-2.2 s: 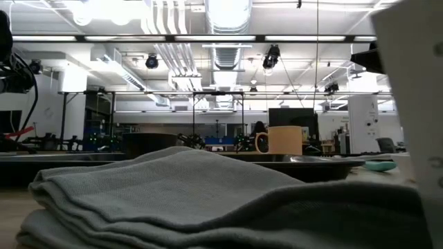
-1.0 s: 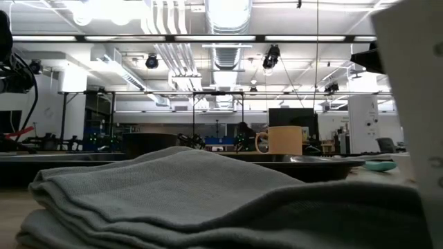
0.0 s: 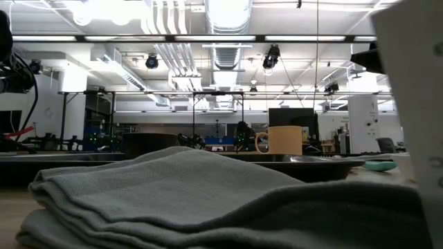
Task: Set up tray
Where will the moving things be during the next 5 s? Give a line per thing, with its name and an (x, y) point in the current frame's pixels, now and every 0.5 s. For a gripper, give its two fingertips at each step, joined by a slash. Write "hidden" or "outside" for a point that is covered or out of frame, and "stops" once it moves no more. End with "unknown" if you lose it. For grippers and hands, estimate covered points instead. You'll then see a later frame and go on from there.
robot's right gripper: (348, 80)/(345, 79) (348, 80)/(345, 79) (345, 71)/(343, 68) (371, 6)/(369, 8) outside outside outside outside (278, 39)/(280, 40) (272, 68)/(276, 69) (267, 97)/(272, 99)

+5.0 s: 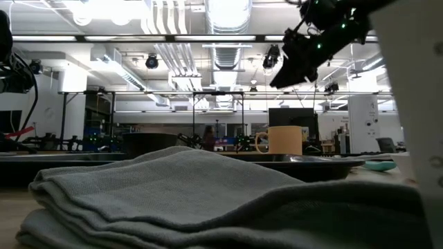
orange mug: (283, 141) (283, 141) (283, 141) (279, 139) (272, 135) (261, 128) (235, 112) (207, 103) (159, 106) (123, 114) (117, 126)
robot's right gripper: (267, 97)/(272, 99) (270, 120)/(275, 122) (266, 136)/(271, 137) (263, 146)/(268, 146) (270, 147)/(270, 147) (251, 128)/(251, 128) (228, 97)/(228, 97) (205, 94)/(205, 94) (158, 94)/(158, 94) (118, 101)/(118, 101) (113, 113)/(113, 113)

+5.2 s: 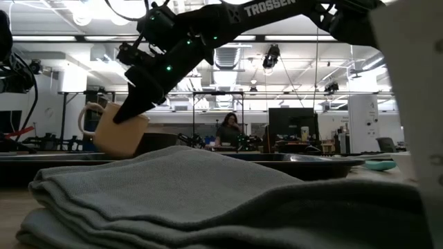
orange mug: (118, 130) (119, 134) (115, 137) stops
robot's right gripper: (114, 114)/(114, 114) (116, 117)/(116, 117) (114, 117)/(116, 117) (108, 112)/(114, 112) (108, 95)/(116, 97) (122, 101)/(128, 105) (91, 133)/(103, 130) (117, 121)/(131, 120) (124, 118)/(138, 119) (129, 118)/(142, 119) (129, 121)/(142, 122)

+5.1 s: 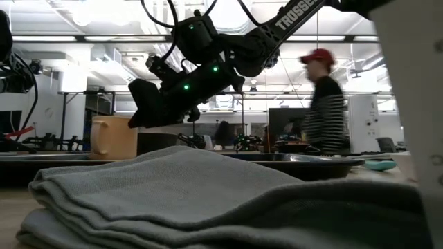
robot's right gripper: (127, 120)/(140, 122) (115, 134)/(129, 135) (119, 126)/(133, 128) (119, 137)/(133, 138) (111, 130)/(125, 132) (126, 130)/(140, 130) (141, 133)/(154, 131) (143, 113)/(152, 115) (156, 92)/(160, 97) (161, 95)/(163, 102) (197, 84)/(193, 93)

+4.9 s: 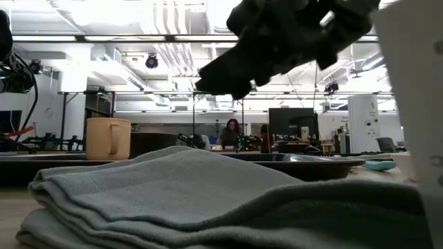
white bowl: (421, 167) (421, 167) (421, 167) (421, 167) (421, 167) (421, 167) (421, 167) (421, 167) (421, 167) (420, 167) (409, 168)
robot's right gripper: (187, 82)/(184, 91) (248, 86)/(233, 95) (310, 111)/(282, 121) (345, 126)/(308, 134) (400, 77)/(352, 90) outside/(406, 138) (418, 169)/(378, 164) (399, 169)/(365, 162) (384, 177)/(357, 170) (378, 181)/(353, 175) (371, 216)/(350, 209)

